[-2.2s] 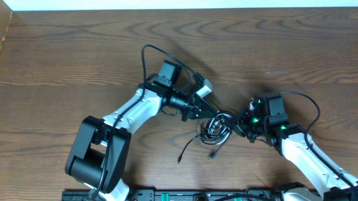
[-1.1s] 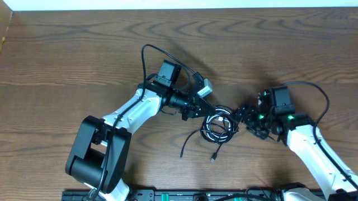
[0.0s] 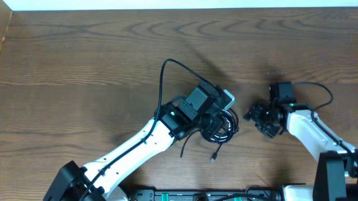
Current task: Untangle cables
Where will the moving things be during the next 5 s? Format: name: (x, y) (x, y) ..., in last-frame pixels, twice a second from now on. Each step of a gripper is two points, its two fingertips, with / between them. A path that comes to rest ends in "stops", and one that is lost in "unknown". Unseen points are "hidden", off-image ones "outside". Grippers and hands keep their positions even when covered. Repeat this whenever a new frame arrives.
robot's left gripper: (219, 115)/(227, 123) (218, 112)/(230, 123) (226, 122)/(237, 135) (229, 112)/(241, 128) (239, 128)/(249, 145) (241, 127)/(249, 141) (238, 127)/(245, 138) (239, 127)/(243, 133) (234, 124)/(235, 124) (223, 119)/(230, 127) (226, 112)/(237, 126)
robot's right gripper: (245, 116)/(258, 128) (234, 107)/(246, 119) (230, 107)/(242, 118) (230, 107)/(242, 118) (230, 107)/(242, 118) (230, 107)/(242, 118) (230, 107)/(242, 118) (230, 107)/(242, 118) (230, 107)/(242, 118) (233, 108)/(245, 120) (244, 106)/(256, 123)

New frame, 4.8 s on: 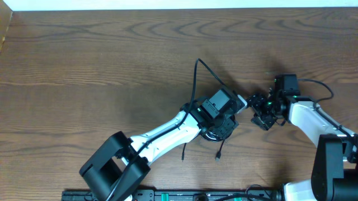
black cable: (216, 126) (216, 126) (216, 126) (216, 126) (207, 119) (201, 109) (199, 106) (200, 108) (200, 108) (200, 108) (196, 104)
white cable: (219, 124) (219, 124) (219, 124) (219, 124) (211, 117) (207, 109) (207, 108) (208, 110) (208, 110) (208, 110) (204, 105)
robot's left gripper: (224, 113)/(235, 127) (228, 115)/(236, 125) (234, 119)/(238, 124) (231, 121)/(232, 122) (219, 107)/(219, 107) (205, 94)/(205, 94) (201, 91)/(201, 92) (202, 93)/(202, 94) (202, 93)/(202, 94) (201, 93)/(202, 94) (199, 90)/(199, 91)
robot's right gripper: (242, 107)/(253, 122) (244, 105)/(256, 123) (244, 105)/(255, 123) (242, 105)/(254, 121) (229, 111)/(239, 120) (225, 117)/(227, 118) (215, 124)/(213, 120) (212, 121)/(211, 118) (214, 116)/(213, 114) (212, 116)/(211, 114) (212, 114)/(211, 111)

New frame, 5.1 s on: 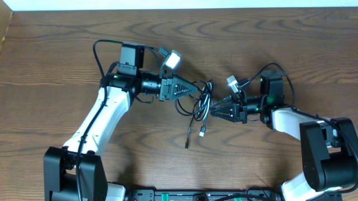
black cable: (195, 103) (195, 103) (195, 103) (195, 103) (195, 105) (195, 105) (193, 104) (192, 102) (193, 105) (195, 108) (200, 111)
white cable: (204, 104) (204, 104) (203, 104) (202, 104) (202, 106) (202, 106) (201, 105) (200, 103) (201, 107) (203, 110) (207, 113)
robot's right gripper: (212, 113)/(211, 109) (212, 111)/(211, 108) (208, 113)/(207, 109) (208, 111)/(206, 108) (210, 110)/(208, 106) (207, 112)/(205, 108) (204, 112)/(202, 108) (202, 107)/(202, 107) (203, 111)/(203, 111) (204, 115)/(204, 115) (208, 112)/(208, 112)

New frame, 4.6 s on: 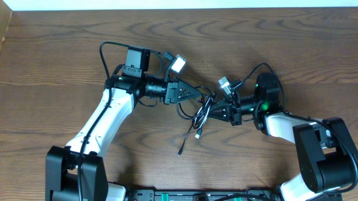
black cable: (196, 108) (201, 111) (202, 118) (203, 122) (204, 120) (205, 119) (204, 117) (201, 113) (200, 110) (198, 109) (198, 108)
white cable: (204, 111) (207, 114) (208, 120) (209, 123) (210, 122) (210, 120) (209, 117) (207, 112) (206, 108) (204, 106) (203, 105)
robot's left gripper: (199, 93)/(200, 94) (195, 93)/(199, 97) (195, 99)/(201, 105) (200, 109)/(208, 118) (181, 88)/(193, 96) (196, 108)/(207, 117) (199, 113)/(212, 123) (205, 118)/(206, 119) (204, 114)/(205, 115) (200, 110)/(201, 111) (201, 111)/(202, 112)

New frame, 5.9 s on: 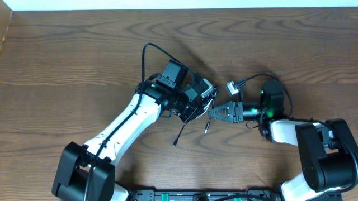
black cable: (198, 106) (198, 105) (199, 107) (202, 114) (201, 119) (199, 121) (198, 122) stops
white cable: (204, 104) (204, 103) (204, 104) (206, 111) (204, 116) (203, 118) (201, 119) stops
robot's left gripper: (201, 110)/(202, 111) (201, 109)/(202, 111) (204, 112)/(204, 114) (209, 123)/(210, 125) (213, 126)/(217, 134) (202, 104)/(212, 114) (194, 101)/(204, 108) (196, 102)/(204, 107) (195, 107)/(200, 109) (192, 106)/(198, 106) (192, 109)/(197, 109)
robot's right gripper: (210, 114)/(210, 114) (210, 113)/(210, 113) (215, 98)/(215, 98) (222, 98)/(222, 98) (218, 109)/(218, 109) (219, 111)/(219, 111) stops

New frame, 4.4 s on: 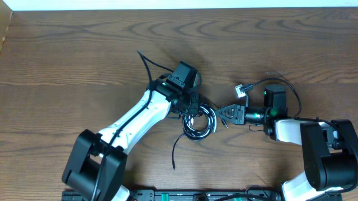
robot's left gripper: (191, 107)/(198, 107) (194, 109)/(199, 109) (193, 108)/(198, 108) (194, 111)/(199, 110) (196, 112)/(201, 111) (199, 112)/(200, 112) (203, 104)/(203, 104) (204, 109)/(210, 114) (197, 101)/(208, 106) (200, 107)/(201, 107) (197, 107)/(198, 108)

